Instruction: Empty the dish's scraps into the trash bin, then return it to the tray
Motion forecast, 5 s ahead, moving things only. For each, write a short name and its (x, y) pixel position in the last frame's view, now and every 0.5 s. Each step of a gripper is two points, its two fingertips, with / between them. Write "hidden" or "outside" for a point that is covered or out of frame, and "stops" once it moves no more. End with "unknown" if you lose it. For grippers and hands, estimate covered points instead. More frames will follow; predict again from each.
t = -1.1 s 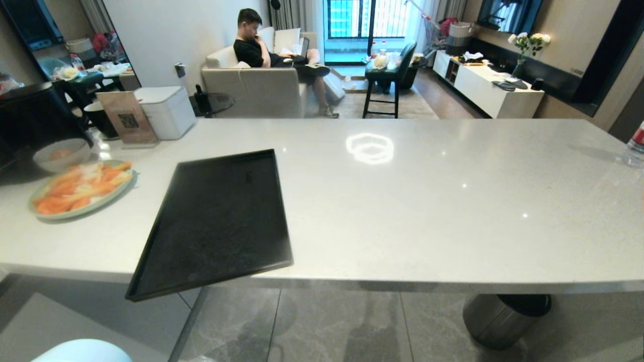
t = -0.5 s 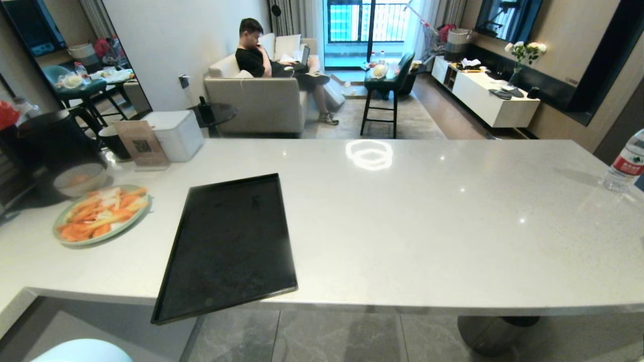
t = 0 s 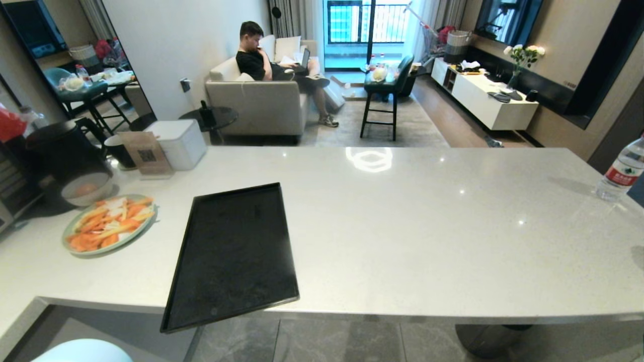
light blue bowl: (82, 356) (82, 356) (74, 355) (63, 353) (59, 339) (74, 290) (165, 236) (202, 236) (230, 244) stops
robot's left gripper: outside outside outside outside outside (36, 277)/(38, 277) (141, 228)/(143, 228) (207, 231)/(209, 231) (214, 246)/(216, 246) (207, 244)/(220, 243) (185, 218)/(218, 216)

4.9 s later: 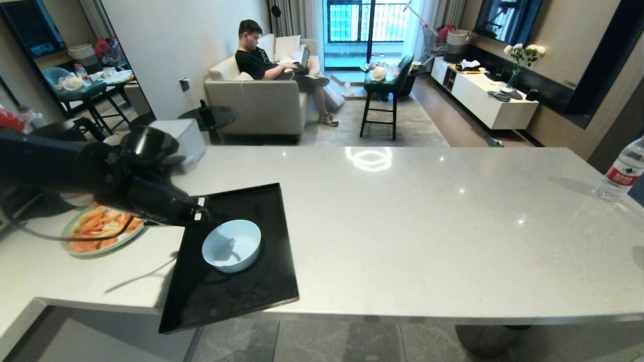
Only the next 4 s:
robot's left gripper: (190, 224)/(221, 222) (149, 194)/(194, 192) (127, 212)/(129, 212) (53, 304)/(55, 304) outside stops

